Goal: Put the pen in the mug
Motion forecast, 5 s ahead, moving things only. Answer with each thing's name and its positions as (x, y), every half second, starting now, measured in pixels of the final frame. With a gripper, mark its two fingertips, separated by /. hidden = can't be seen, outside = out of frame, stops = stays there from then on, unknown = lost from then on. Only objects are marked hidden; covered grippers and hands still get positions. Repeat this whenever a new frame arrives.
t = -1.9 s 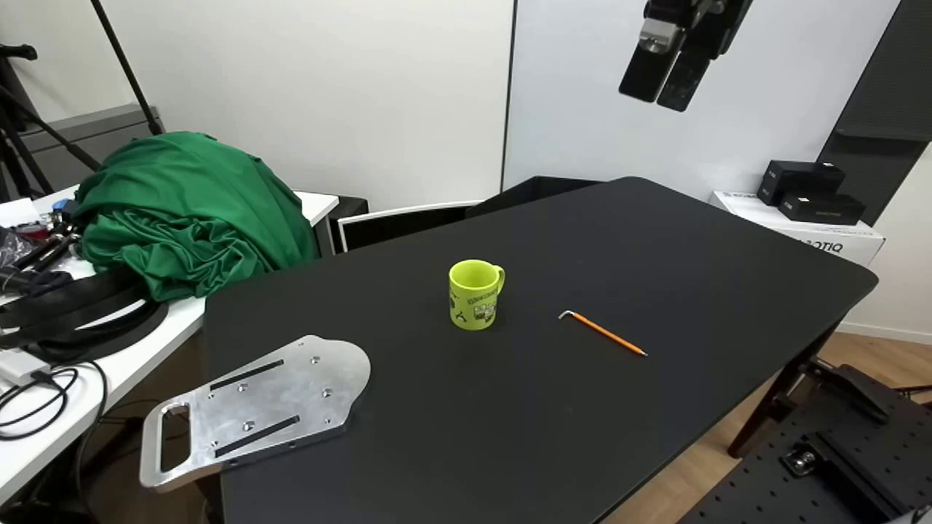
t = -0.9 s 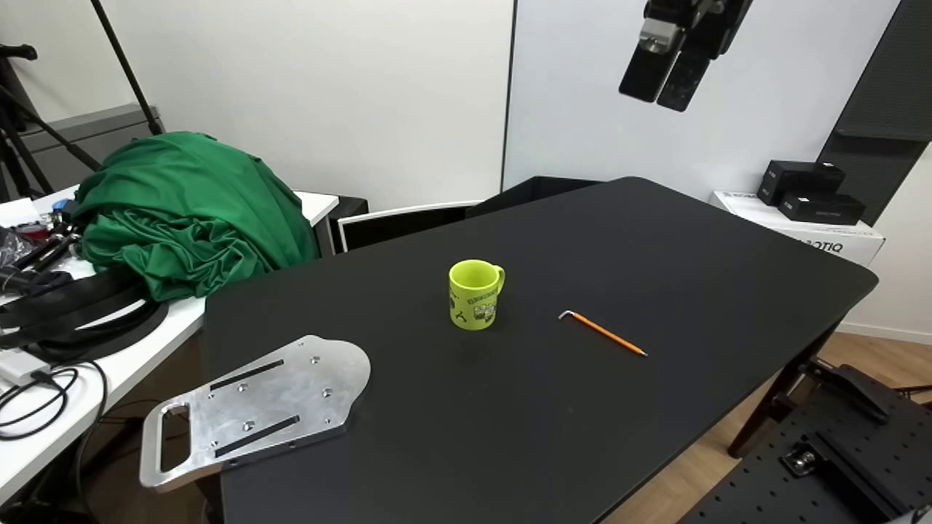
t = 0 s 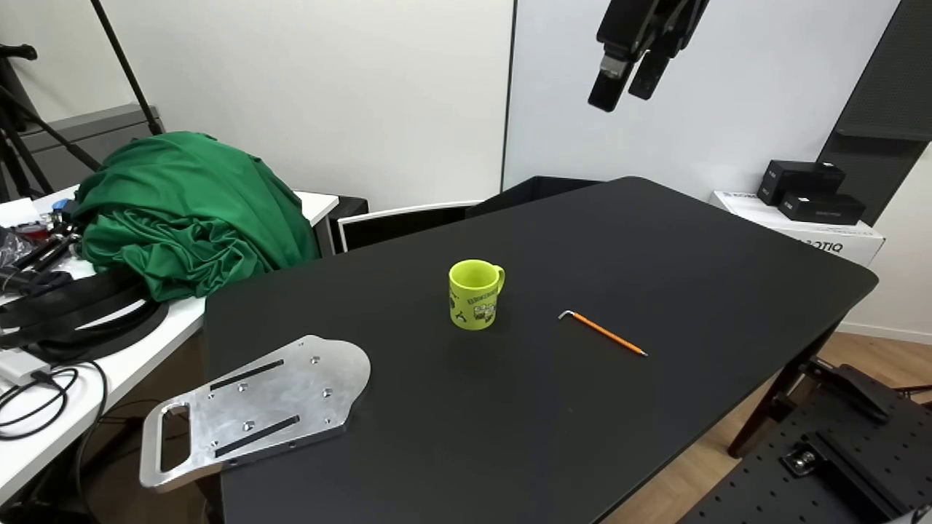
black two-finger gripper: (600, 108)/(639, 98) (588, 148)/(621, 134) (575, 188)/(603, 172) (559, 217)/(590, 203) (566, 240)/(595, 223) (568, 280)/(597, 261) (565, 301)/(596, 282) (565, 310)/(596, 290) (565, 318)/(597, 298) (569, 323)/(594, 307) (575, 326)/(589, 316)

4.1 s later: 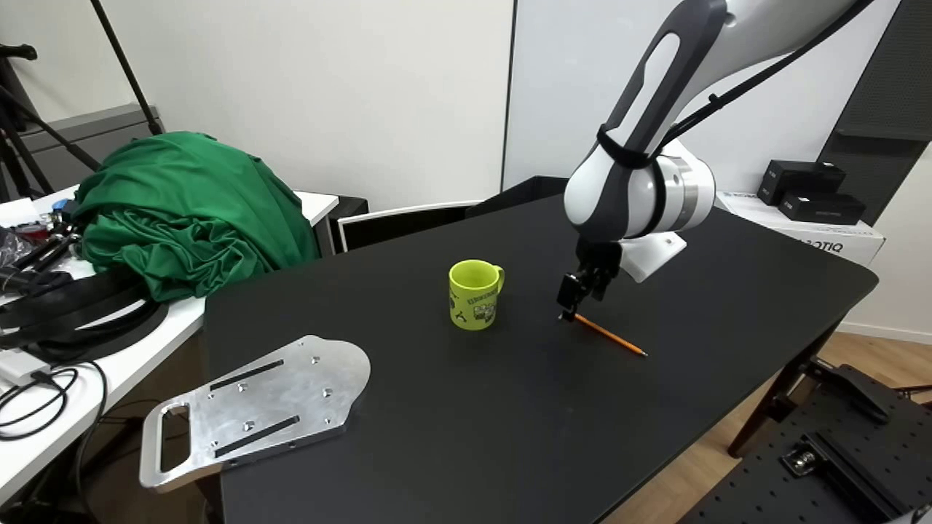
orange pen-like hex key: (604, 332) (604, 332) (604, 332) (604, 332) (597, 322) (584, 297) (574, 270) (563, 244) (550, 232) (531, 237) (515, 240)
black two-finger gripper: (565, 320)/(597, 300) (570, 324)/(592, 309) (576, 327)/(588, 319) (578, 326)/(585, 320) (569, 314)/(576, 309) (553, 289)/(561, 284) (543, 263)/(549, 259) (534, 241)/(539, 236) (525, 233)/(526, 229) (510, 241)/(506, 238) (497, 246)/(492, 243)

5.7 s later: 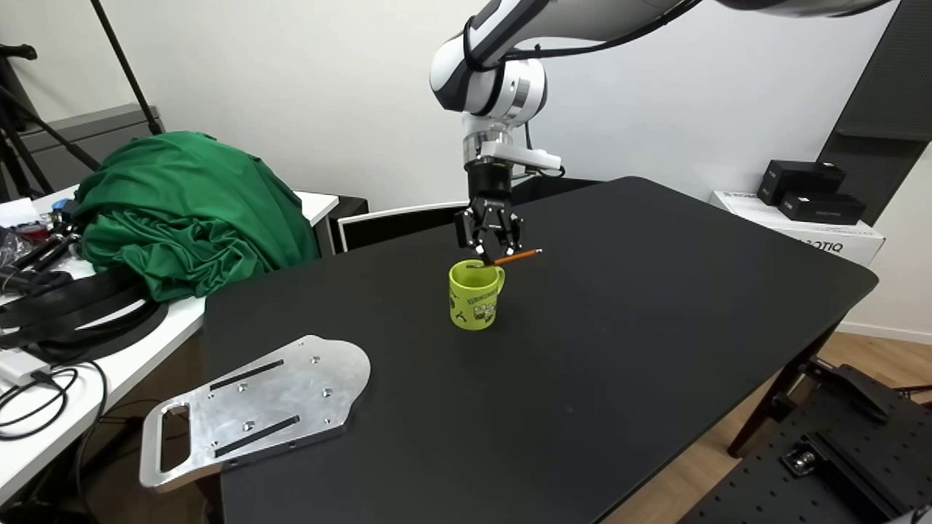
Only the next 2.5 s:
orange pen-like hex key: (505, 259) (501, 274) (497, 282) hidden (489, 293) (489, 293)
black two-finger gripper: (489, 265)/(485, 262) (488, 277)/(482, 274) (493, 279)/(476, 277) (498, 270)/(460, 269) (498, 248)/(450, 244) (492, 201)/(443, 195)

